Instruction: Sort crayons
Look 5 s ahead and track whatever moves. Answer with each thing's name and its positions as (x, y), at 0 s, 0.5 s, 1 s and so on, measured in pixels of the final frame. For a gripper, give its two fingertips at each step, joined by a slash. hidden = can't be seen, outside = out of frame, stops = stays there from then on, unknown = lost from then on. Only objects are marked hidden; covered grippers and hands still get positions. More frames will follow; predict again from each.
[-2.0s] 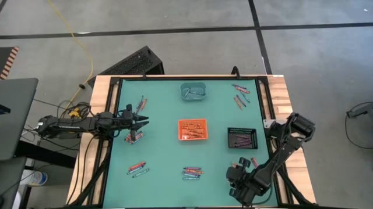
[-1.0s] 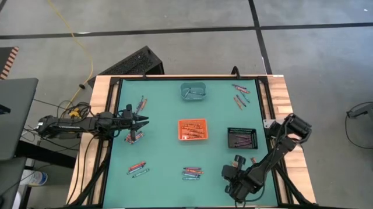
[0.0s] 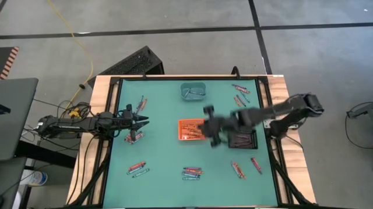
robot's left gripper: (149, 119)/(149, 122) (149, 119)/(149, 122) (149, 119)/(149, 122) (149, 119)/(149, 122) (149, 119)/(149, 122) (149, 119)/(149, 122) (149, 119)/(149, 121) (149, 124)/(150, 125) (154, 131)/(155, 132) (157, 151)/(157, 153) (150, 171)/(151, 175)
robot's right gripper: (198, 127)/(198, 127) (190, 89)/(190, 89) (189, 88)/(189, 87) (191, 89)/(191, 86) (185, 119)/(184, 116) (191, 152)/(190, 150) (204, 150)/(203, 148) (204, 149)/(203, 147) (204, 150)/(203, 148) stops

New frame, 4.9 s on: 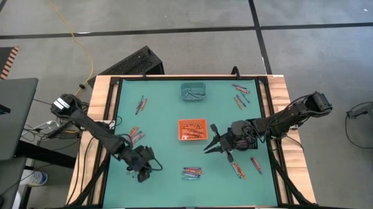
teal crayon: (140, 173) hidden hidden hidden hidden hidden hidden hidden hidden (173, 152) (175, 152)
robot's left gripper: (152, 168)/(153, 172) (150, 174)/(151, 178) (147, 170)/(148, 174) (148, 172)/(149, 176) (148, 170)/(148, 170) (153, 168)/(153, 169) (163, 160)/(163, 161) (168, 154)/(168, 154) (168, 154)/(168, 154) (173, 152)/(173, 153) (176, 150)/(176, 151)
robot's right gripper: (205, 152)/(204, 150) (205, 152)/(204, 150) (205, 152)/(204, 150) (205, 152)/(204, 150) (205, 152)/(204, 150) (205, 152)/(204, 150) (205, 152)/(204, 150) (205, 152)/(204, 150) (205, 152)/(204, 150) (200, 155)/(199, 153) (191, 161)/(190, 159)

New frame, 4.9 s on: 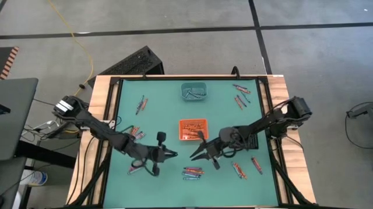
teal crayon: (177, 154) (171, 146) (174, 139) (174, 133) (174, 127) (175, 121) (180, 113) (184, 105) (188, 100) (192, 97) (195, 95)
robot's left gripper: (177, 154)/(177, 154) (171, 146)/(170, 147) (174, 139)/(173, 139) (173, 136)/(173, 137) (174, 127)/(174, 128) (173, 120)/(173, 121) (173, 120)/(173, 120) (171, 116)/(172, 121) (159, 121)/(162, 127) (160, 123)/(162, 128) (158, 129)/(160, 135)
robot's right gripper: (191, 160)/(190, 157) (188, 162)/(187, 160) (176, 150)/(175, 147) (174, 141)/(173, 133) (173, 135)/(172, 126) (172, 127)/(172, 120) (172, 121)/(172, 119) (177, 115)/(177, 115) (194, 92)/(194, 92) (195, 91)/(196, 88) (205, 113)/(206, 109)

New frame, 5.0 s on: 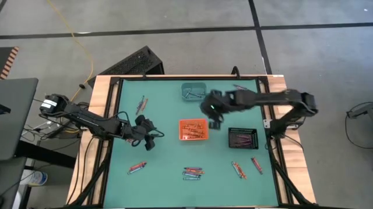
orange crayon: (133, 134) hidden (133, 134) (133, 134) (133, 134) (133, 134) (133, 134) (133, 134) (133, 134) (134, 134) (158, 127)
robot's left gripper: (158, 129)/(160, 135) (156, 143)/(157, 147) (141, 124)/(144, 127) (140, 124)/(143, 127) (139, 122)/(143, 127) (142, 113)/(146, 117) (142, 122)/(145, 125) (138, 125)/(142, 128) (138, 127)/(141, 130) (140, 128)/(140, 128) (158, 117)/(158, 117)
robot's right gripper: (205, 113)/(206, 109) (216, 151)/(215, 147) (213, 153)/(212, 149) stops

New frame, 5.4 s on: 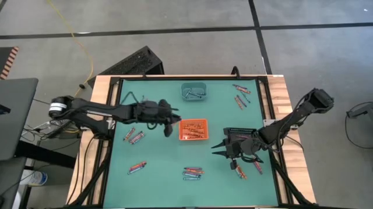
orange crayon: (176, 122) hidden hidden (192, 130) stops
orange crayon: (144, 105) (144, 105) (144, 105) (144, 105) (144, 105) (144, 105) hidden hidden (151, 111) (162, 122) (169, 133)
robot's left gripper: (182, 118)/(182, 118) (197, 128)/(197, 129) (199, 127)/(199, 129) (183, 125)/(184, 129) (160, 125)/(161, 129) (146, 114)/(148, 118) (138, 108)/(141, 110) (137, 111)/(140, 113) (140, 111)/(140, 111) (169, 109)/(170, 110) (198, 127)/(198, 127)

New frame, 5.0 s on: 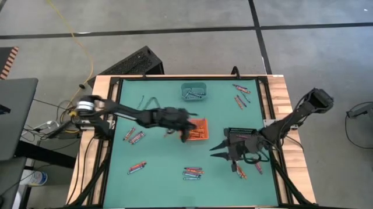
orange crayon: (169, 133) (174, 140) stops
robot's left gripper: (198, 127)/(198, 127) (230, 136)/(230, 136) (236, 137)/(236, 138) (230, 133)/(230, 138) (181, 95)/(183, 100) (135, 88)/(139, 92) (148, 114)/(149, 119) (147, 114)/(148, 118) (146, 116)/(148, 120) stops
robot's right gripper: (211, 155)/(210, 151) (227, 170)/(226, 167) (230, 172)/(229, 170) (229, 172)/(229, 170) (219, 156)/(219, 154) (222, 111)/(222, 110) (240, 99)/(240, 99) (242, 95)/(244, 94) (243, 97)/(246, 95) (240, 99)/(241, 99) (229, 88)/(229, 88)

